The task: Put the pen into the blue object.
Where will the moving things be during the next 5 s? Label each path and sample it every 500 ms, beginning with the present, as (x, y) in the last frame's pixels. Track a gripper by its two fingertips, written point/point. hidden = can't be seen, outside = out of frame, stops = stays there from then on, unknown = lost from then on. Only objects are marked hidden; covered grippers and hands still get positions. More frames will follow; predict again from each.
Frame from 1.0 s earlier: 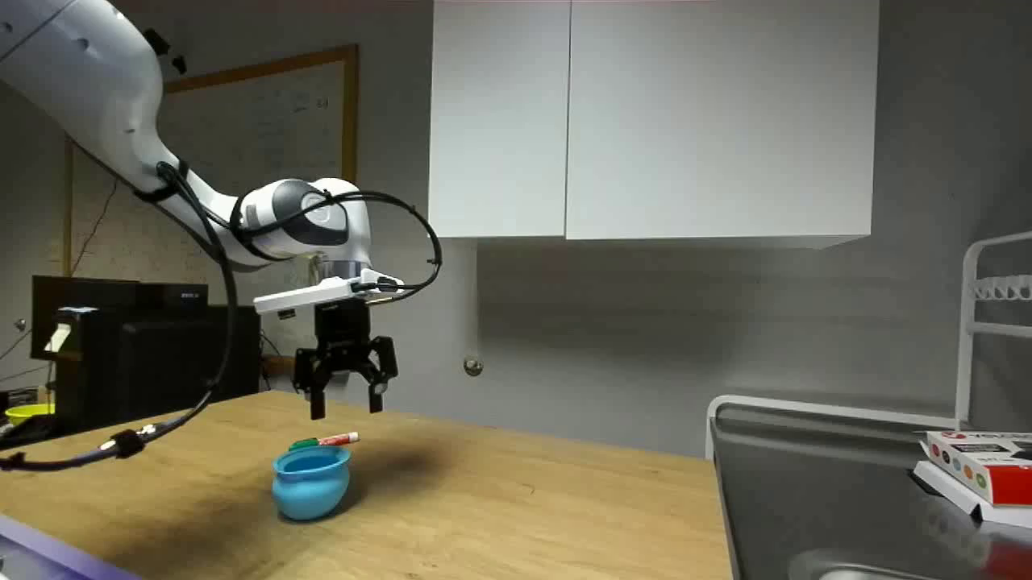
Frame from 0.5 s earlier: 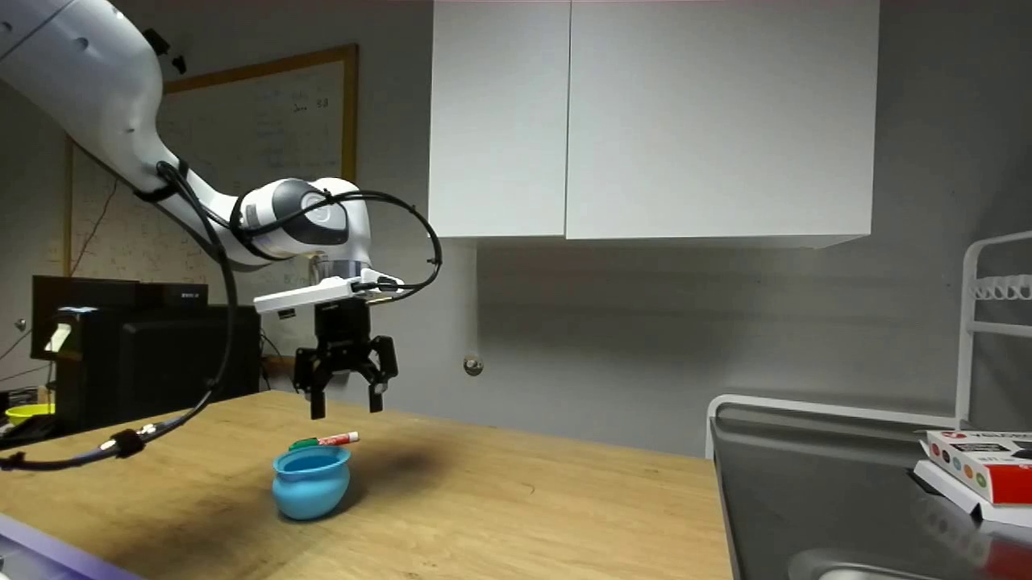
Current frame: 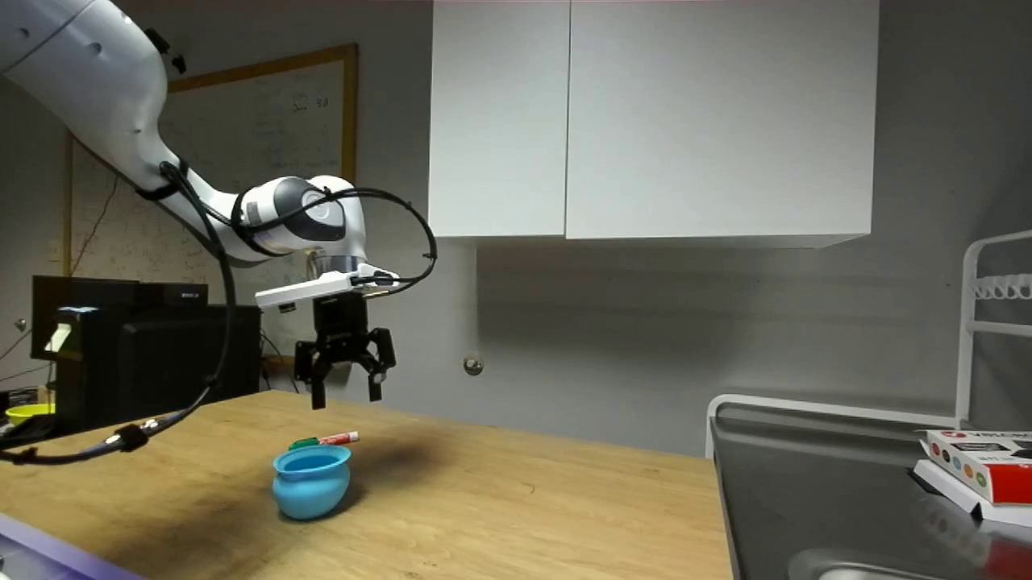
red marker pen with green cap: (324, 441) (324, 441) (324, 441) (324, 441) (324, 441) (324, 441) (324, 441) (327, 439) (334, 433) (352, 416) (366, 404)
gripper: (374, 403)/(321, 410) (363, 361)/(317, 372) (359, 367)/(322, 367) (356, 410)/(328, 404) (342, 411)/(317, 405) (349, 432)/(325, 427) (351, 445)/(329, 440) (344, 443)/(336, 442) (347, 434)/(342, 433) (368, 409)/(363, 410) (389, 387)/(384, 388)

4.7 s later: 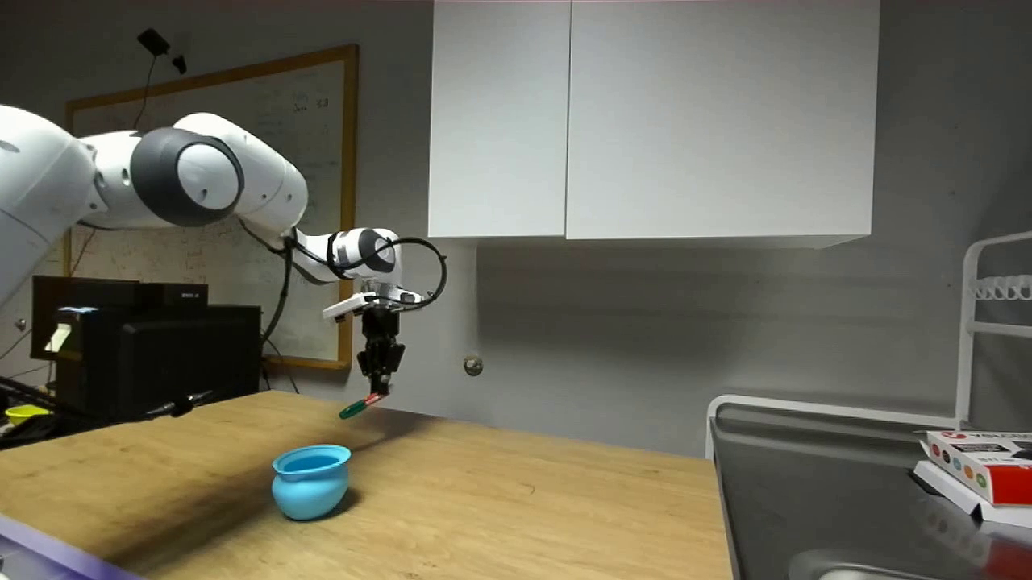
red marker pen with green cap: (366, 403) (366, 404) (354, 406) (342, 408) (330, 411) (328, 425) (329, 437) (331, 445) (333, 452) (322, 458) (302, 462)
gripper: (382, 394)/(377, 395) (386, 391)/(382, 392) (369, 397)/(366, 397) (367, 378)/(364, 377) (351, 400)/(348, 399) (349, 413)/(346, 412) (351, 425)/(349, 424) (354, 434)/(352, 433) (356, 442)/(354, 440) (359, 446)/(355, 441) (359, 442)/(351, 433)

